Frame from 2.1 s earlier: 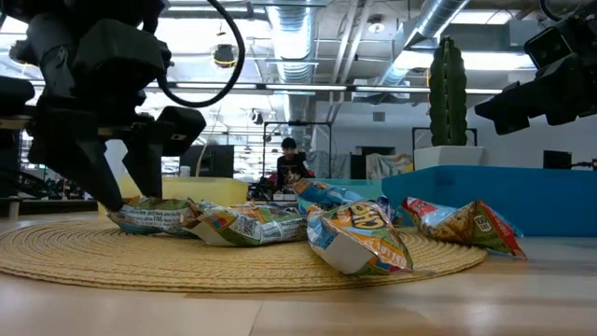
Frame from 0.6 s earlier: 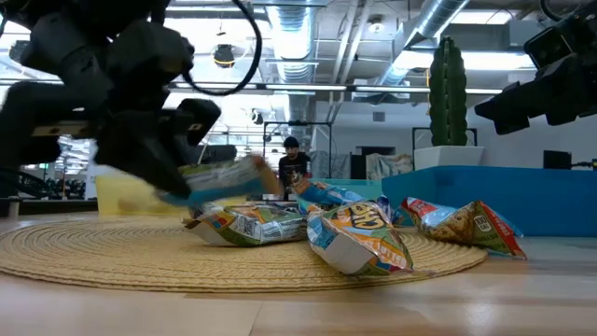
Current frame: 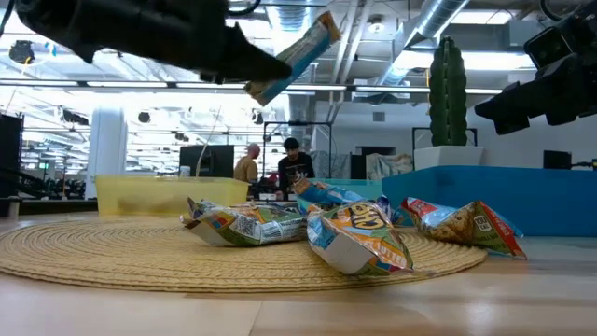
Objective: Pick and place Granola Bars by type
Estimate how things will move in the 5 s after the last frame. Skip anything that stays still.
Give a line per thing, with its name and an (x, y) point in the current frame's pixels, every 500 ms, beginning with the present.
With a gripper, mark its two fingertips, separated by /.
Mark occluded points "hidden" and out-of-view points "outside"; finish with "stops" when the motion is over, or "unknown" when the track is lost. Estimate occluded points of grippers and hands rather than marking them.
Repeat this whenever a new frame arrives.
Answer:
blue granola bar with white label: (294, 59) (288, 80) (275, 99) (294, 122) (317, 145) (313, 159) (309, 170) (309, 171) hidden hidden hidden
left gripper: (290, 72)/(284, 67) (289, 88)/(283, 83) (280, 103)/(275, 98) (296, 125)/(299, 121) (315, 149)/(327, 144) (308, 160)/(322, 156) (304, 171)/(316, 164) (304, 172)/(318, 165) (306, 175)/(318, 165) (320, 159)/(330, 148) (347, 142)/(348, 137)

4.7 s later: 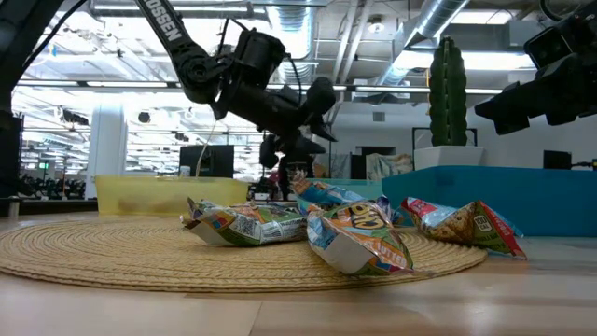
blue granola bar: (341, 201) (341, 201) (341, 201) (341, 201) (341, 201) (339, 201) (332, 205) (330, 205) (333, 201) (349, 178) (324, 139)
left gripper: (326, 151)/(336, 141) (357, 137)/(354, 134) (355, 141)/(353, 136) (349, 142)/(350, 138) (352, 167)/(354, 162) (350, 191)/(350, 186) (339, 205)/(337, 200) (337, 209)/(334, 203) (339, 205)/(337, 199) (354, 180)/(351, 175) (326, 139)/(326, 134)

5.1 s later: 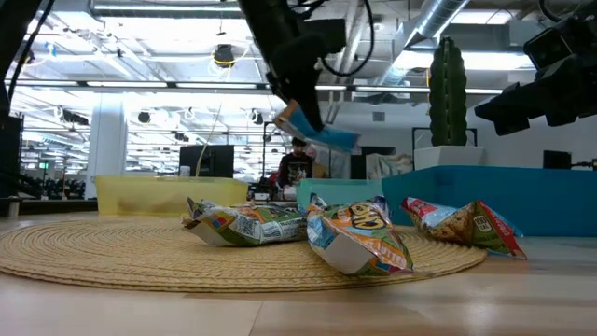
blue granola bar: (317, 131) (314, 128) (311, 126) (314, 137) (317, 153) (321, 168) (320, 183) hidden hidden hidden hidden
left gripper: (319, 131)/(320, 125) (316, 129)/(314, 124) (314, 128)/(309, 123) (316, 139)/(316, 134) (320, 152)/(325, 149) (324, 166)/(335, 163) (323, 180)/(336, 177) (320, 185)/(341, 178) (346, 161)/(355, 154) (371, 136)/(369, 131) (336, 122)/(343, 118)

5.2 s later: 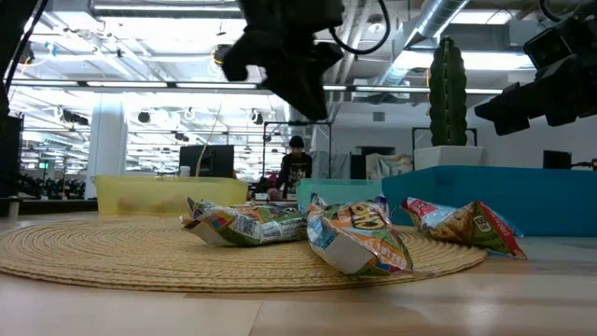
orange snack bag: (358, 238) (358, 238) (358, 238) (358, 238) (358, 238) (358, 238) (358, 238) (358, 238) (351, 238) (343, 237) (334, 237)
left gripper: (314, 120)/(326, 117) (290, 128)/(302, 126) (269, 154)/(288, 152) (247, 181)/(273, 178) (226, 207)/(258, 204) (225, 207)/(258, 205) (225, 208)/(258, 207) (224, 214)/(258, 213) (228, 212)/(255, 209) (233, 207)/(252, 204) (238, 202)/(248, 198)

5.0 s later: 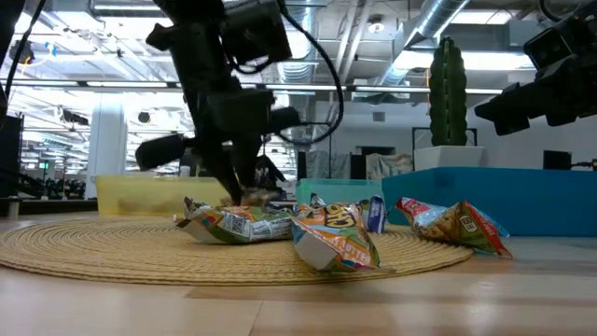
brown granola bar: (250, 199) (279, 126) (298, 99) (316, 73) (315, 79) (315, 92) (319, 112) (333, 152) (331, 157) hidden hidden
left gripper: (238, 202)/(248, 198) (281, 126)/(287, 119) (301, 98)/(304, 91) (321, 70)/(321, 63) (317, 76)/(320, 71) (316, 88)/(321, 83) (318, 107)/(325, 104) (329, 149)/(339, 146) (326, 155)/(337, 152) (325, 163)/(335, 158) (323, 170)/(333, 163)

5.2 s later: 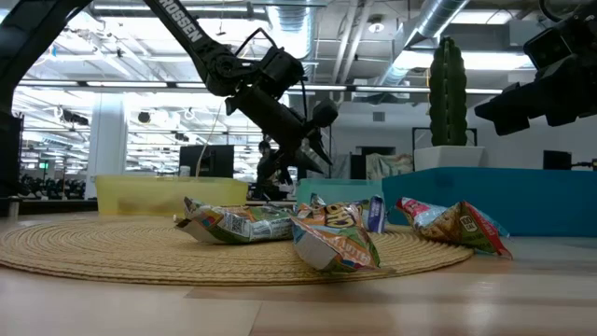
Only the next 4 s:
left gripper: (323, 173)/(332, 165) (345, 161)/(352, 154) (368, 149)/(372, 142) (383, 144)/(387, 138) (387, 152)/(391, 143) (372, 161)/(379, 153) (351, 171)/(360, 164) (321, 183)/(328, 175) (283, 189)/(286, 181)

